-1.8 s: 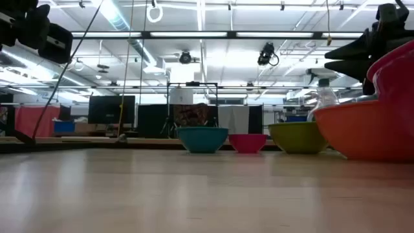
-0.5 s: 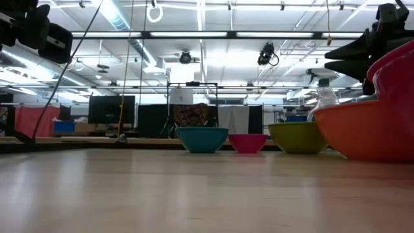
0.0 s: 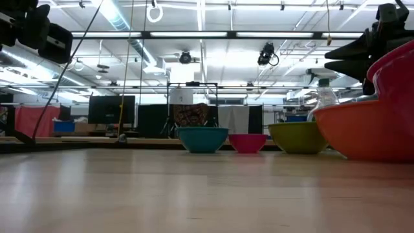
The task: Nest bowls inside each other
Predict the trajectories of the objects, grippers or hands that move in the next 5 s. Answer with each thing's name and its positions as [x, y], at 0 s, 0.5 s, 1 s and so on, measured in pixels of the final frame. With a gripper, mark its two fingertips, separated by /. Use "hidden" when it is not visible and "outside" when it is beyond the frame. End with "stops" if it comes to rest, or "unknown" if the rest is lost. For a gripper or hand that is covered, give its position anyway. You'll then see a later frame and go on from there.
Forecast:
orange bowl: [375, 131] [375, 131] [375, 131] [375, 131] [375, 131] [375, 131] [374, 131] [371, 131] [359, 130] [335, 129] [311, 126]
robot's left gripper: [44, 8]/outside outside outside outside outside [120, 2]/outside [146, 17]/[149, 12] [146, 11]/[148, 5] [143, 0]/outside outside outside
robot's right gripper: [324, 57]/[324, 65] [324, 57]/[324, 65] [328, 32]/[326, 41] [327, 27]/[326, 35] [337, 58]/[339, 62] [345, 98]/[347, 97] [363, 110]/[368, 108] [367, 121]/[369, 119] [366, 120]/[366, 120] [345, 115]/[345, 115] [312, 108]/[312, 108]

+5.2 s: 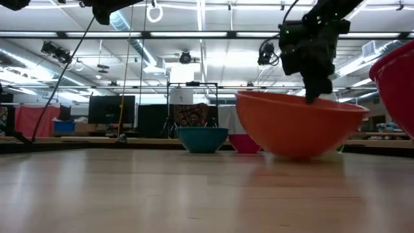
orange bowl: [301, 124] [312, 0] [385, 21] hidden hidden hidden hidden hidden hidden hidden hidden
olive green bowl: hidden [303, 137] [303, 137] [303, 137] [303, 137] [303, 137] [303, 137] [303, 137] [307, 135] [315, 98] [360, 48]
robot's right gripper: [305, 101]/[306, 101] [306, 18]/[306, 19] outside outside outside [330, 93]/[329, 92] [310, 108]/[304, 102] [313, 132]/[309, 126] [314, 135]/[314, 135] [322, 102]/[322, 102] [381, 37]/[380, 37]

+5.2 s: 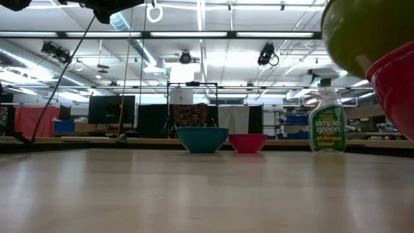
olive green bowl: [382, 27] [410, 16] [413, 50] hidden hidden hidden hidden hidden hidden hidden hidden
robot's left gripper: outside [146, 3]/outside [147, 10]/[149, 4] [147, 10]/[150, 4] [147, 11]/[150, 4] [147, 12]/[150, 5] [147, 12]/[150, 4] [147, 14]/[150, 6] [145, 37]/[147, 33] [142, 47]/[143, 44] [141, 49]/[143, 45]
robot's right gripper: outside outside outside outside outside outside [407, 5]/[392, 13] [292, 72]/[290, 72] [209, 110]/[210, 106] [198, 134]/[199, 128] [203, 144]/[203, 141]

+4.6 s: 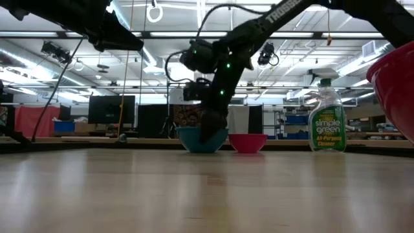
teal bowl: [202, 139] [201, 133] [197, 122] [196, 97] [209, 76] [253, 49] [296, 22] [347, 0] [404, 0] hidden hidden
robot's left gripper: [142, 48]/[143, 45] [141, 49]/[143, 45] [141, 48]/[143, 45] [141, 48]/[143, 45] [141, 48]/[143, 45] [141, 48]/[143, 45] [143, 44]/[145, 40] [144, 38]/[146, 35] [145, 36]/[147, 33] [145, 35]/[147, 31] [146, 33]/[148, 29]
robot's right gripper: [200, 140]/[201, 133] [203, 143]/[204, 142] [197, 128]/[197, 127] [191, 98]/[191, 98] [209, 85]/[208, 85] [234, 54]/[233, 54] [297, 22]/[297, 22] outside outside outside outside

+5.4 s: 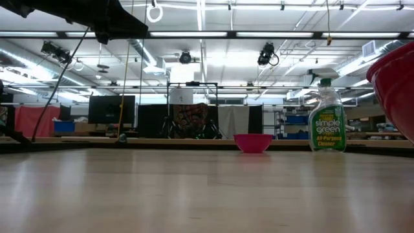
robot's right gripper: outside outside outside outside outside outside outside outside [305, 11]/[302, 13] [279, 29]/[276, 27] [251, 72]/[254, 70]

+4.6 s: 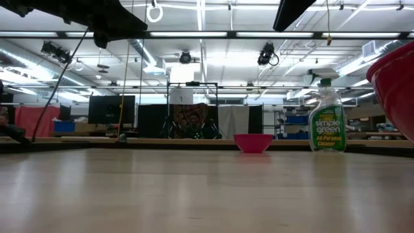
small pink bowl: [253, 143] [253, 143] [253, 143] [255, 136] [257, 129] [259, 122] [310, 41] hidden hidden hidden hidden
robot's left gripper: [145, 34]/[147, 28] [145, 33]/[147, 26] [144, 37]/[146, 32] [145, 35]/[146, 32] [145, 34]/[146, 31] outside outside outside outside outside outside
robot's right gripper: [278, 33]/[276, 31] [239, 85]/[243, 83] [233, 126]/[241, 122] [237, 140]/[244, 136] [250, 146]/[252, 144] [252, 127]/[252, 127] [305, 42]/[305, 42] outside outside outside outside

